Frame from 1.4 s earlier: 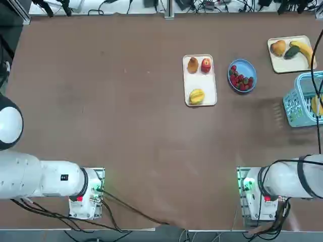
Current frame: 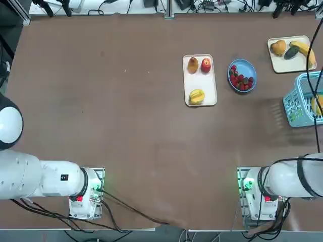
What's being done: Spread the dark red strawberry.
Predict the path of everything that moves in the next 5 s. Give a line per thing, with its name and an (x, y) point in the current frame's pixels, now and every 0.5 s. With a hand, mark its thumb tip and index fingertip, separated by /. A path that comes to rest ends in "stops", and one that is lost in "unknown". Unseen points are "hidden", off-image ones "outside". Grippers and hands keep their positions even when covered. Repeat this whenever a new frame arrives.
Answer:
right robot hand: (275, 17)/(293, 14) (265, 23)/(275, 34) (256, 28)/(258, 54) (248, 36)/(247, 67) (242, 46)/(244, 72) (239, 52)/(241, 77) (235, 57)/(239, 81) (235, 59)/(239, 83) (235, 58)/(240, 82) (236, 54)/(240, 78) (240, 45)/(243, 71)

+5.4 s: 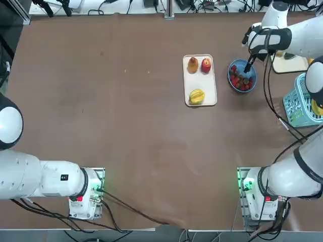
right robot hand: (243, 46)/(245, 73) (243, 46)/(245, 73) (244, 43)/(246, 72) (245, 45)/(246, 75) (244, 52)/(245, 81) (244, 59)/(245, 82) (245, 64)/(246, 83) (245, 69)/(246, 85) (244, 72)/(246, 88) stops

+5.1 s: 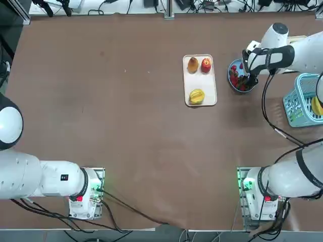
dark strawberry with green leaves: (246, 80) (246, 79) (247, 79) (247, 78) (247, 77) (247, 75) stops
right robot hand: (246, 72)/(247, 88) (247, 70)/(248, 86) (249, 64)/(249, 79) (251, 57)/(250, 74) (251, 56)/(250, 73) (252, 52)/(251, 71) (255, 28)/(254, 58) (259, 10)/(257, 41) (262, 0)/(260, 26) (271, 15)/(287, 13) (280, 13)/(298, 11)

